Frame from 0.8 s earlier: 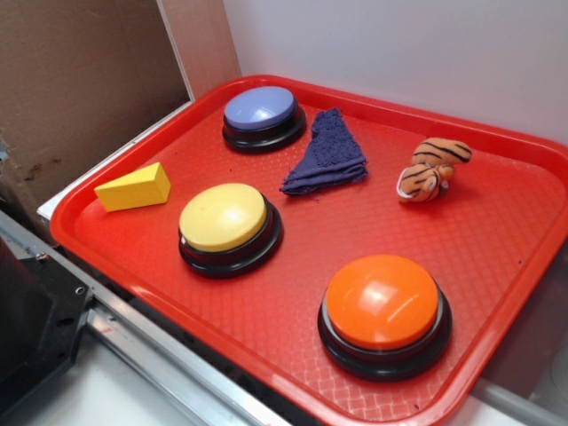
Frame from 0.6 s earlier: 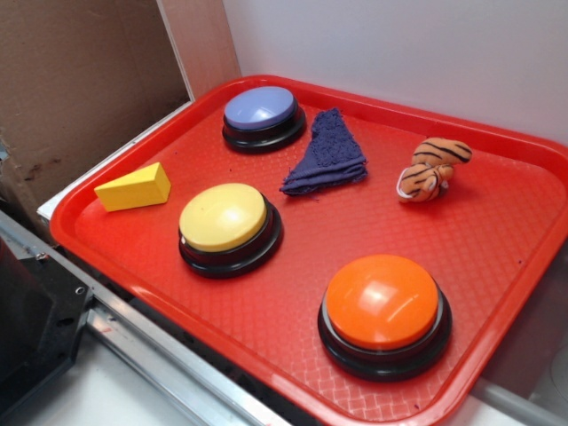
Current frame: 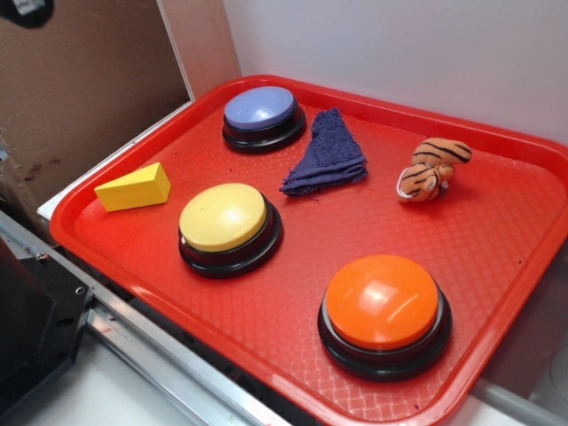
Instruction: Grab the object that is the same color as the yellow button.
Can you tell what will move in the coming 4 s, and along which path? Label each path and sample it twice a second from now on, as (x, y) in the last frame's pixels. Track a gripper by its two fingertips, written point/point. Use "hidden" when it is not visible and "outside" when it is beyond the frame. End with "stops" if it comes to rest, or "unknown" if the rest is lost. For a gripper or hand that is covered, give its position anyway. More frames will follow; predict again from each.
yellow wedge block: (136, 188) (136, 188) (136, 188) (136, 188) (136, 188) (136, 188) (136, 190) (129, 171) (103, 74)
robot's right gripper: outside/(38, 16) (62, 63)/(92, 90) (101, 110)/(127, 137) (88, 141)/(115, 165) (99, 158)/(123, 183) (130, 187)/(150, 213) (137, 196)/(152, 213) (133, 187)/(147, 203) (105, 82)/(125, 88)

